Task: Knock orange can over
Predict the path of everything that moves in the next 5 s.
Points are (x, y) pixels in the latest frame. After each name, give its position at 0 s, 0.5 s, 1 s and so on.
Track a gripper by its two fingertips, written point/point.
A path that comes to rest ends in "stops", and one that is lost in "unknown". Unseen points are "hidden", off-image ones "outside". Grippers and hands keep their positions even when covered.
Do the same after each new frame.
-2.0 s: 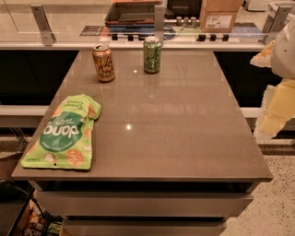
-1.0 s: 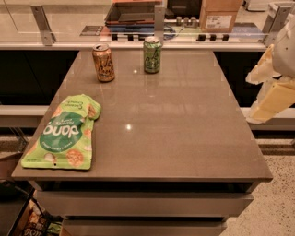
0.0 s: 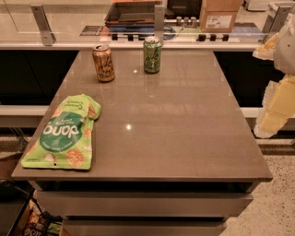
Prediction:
robot gripper: (260, 135)/(254, 54) (258, 132)/(254, 51) (251, 118)/(253, 38) (232, 99)/(239, 24) (206, 85)/(216, 18) (192, 77)/(212, 14) (189, 74)/(211, 13) (174, 71)/(200, 15) (159, 69)/(188, 16) (142, 66)/(175, 18) (125, 63)/(161, 19)

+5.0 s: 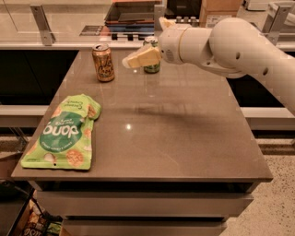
robot gripper: (125, 63)/(161, 19) (122, 65)/(157, 23) (116, 68)/(148, 31) (109, 72)/(141, 38) (103, 74)/(134, 41) (97, 75)/(128, 43) (95, 74)/(124, 45) (96, 72)/(123, 45) (96, 71)/(122, 44) (95, 71)/(121, 45) (94, 71)/(117, 47)

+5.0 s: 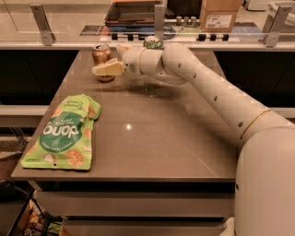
orange can: (104, 63) (103, 62) (103, 62) (103, 62) (106, 62) (112, 57) (117, 55) (120, 55) (124, 57) (126, 61) (127, 62)
robot gripper: (94, 71)/(117, 47) (94, 67)/(112, 50) (94, 64)/(107, 52) (94, 64)/(106, 52) (97, 63)/(109, 51) (103, 59)/(115, 48) (107, 56)/(118, 47) (111, 56)/(121, 47) (115, 59)/(124, 50) (116, 62)/(125, 53) (116, 64)/(125, 55)

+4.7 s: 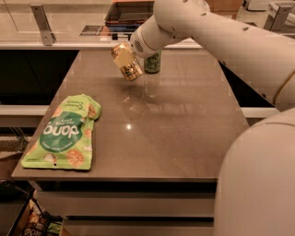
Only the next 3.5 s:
orange can: (127, 62) (126, 62) (125, 65) (121, 68) (116, 71) (112, 72) stops
robot gripper: (117, 63)/(125, 54) (116, 64)/(124, 55) (114, 66)/(123, 58) (110, 71)/(119, 61) (105, 75)/(115, 65) (102, 78)/(111, 67) stops

